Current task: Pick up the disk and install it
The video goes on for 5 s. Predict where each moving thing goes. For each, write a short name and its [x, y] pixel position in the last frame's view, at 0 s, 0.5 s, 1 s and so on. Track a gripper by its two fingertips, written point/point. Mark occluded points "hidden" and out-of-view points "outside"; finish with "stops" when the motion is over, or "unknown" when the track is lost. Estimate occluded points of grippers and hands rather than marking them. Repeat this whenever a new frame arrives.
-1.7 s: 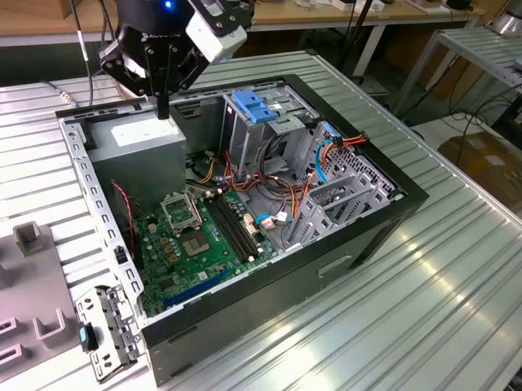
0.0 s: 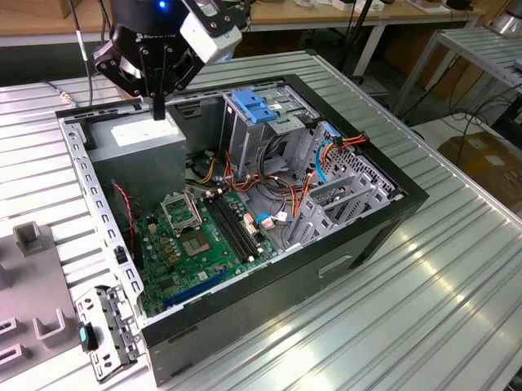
gripper: [160, 117]/[160, 117] [159, 117]/[159, 117] [158, 117]/[158, 118] [157, 118]/[156, 118] [155, 118]/[155, 118] [153, 118]/[153, 118] [151, 119]/[151, 119] [149, 119]/[148, 119] [146, 120]/[145, 120] [141, 121]/[140, 121] [141, 121]/[140, 121]

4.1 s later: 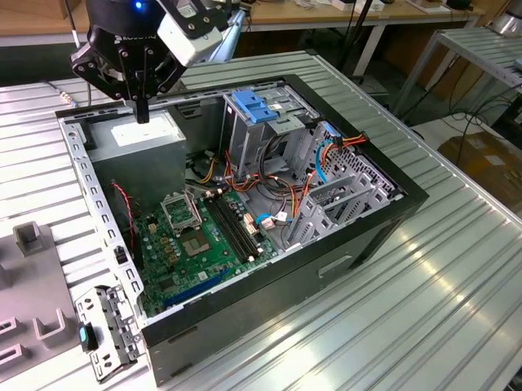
gripper: [144, 120]/[144, 120] [141, 121]/[140, 121] [140, 121]/[140, 121] [137, 122]/[137, 122] [135, 122]/[134, 123] [130, 124]/[129, 124] [125, 125]/[125, 125] [120, 126]/[120, 126] [114, 127]/[113, 127] [108, 128]/[107, 128] [102, 130]/[101, 130]

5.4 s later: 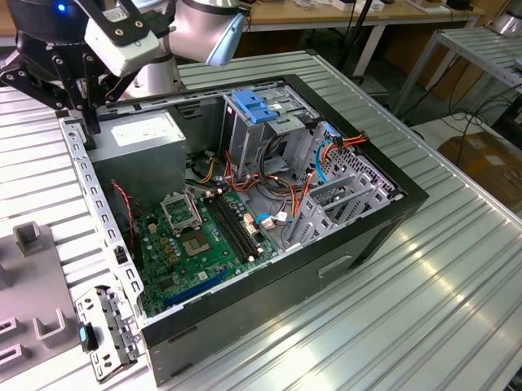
gripper: [96, 131]/[96, 131] [90, 132]/[90, 132] [82, 134]/[82, 134] [74, 136]/[74, 136] [66, 138]/[65, 138] [58, 139]/[57, 140] [52, 141]/[51, 141] [45, 142]/[44, 142] [31, 145]/[31, 145] [23, 147]/[22, 147] [13, 149]/[12, 149]

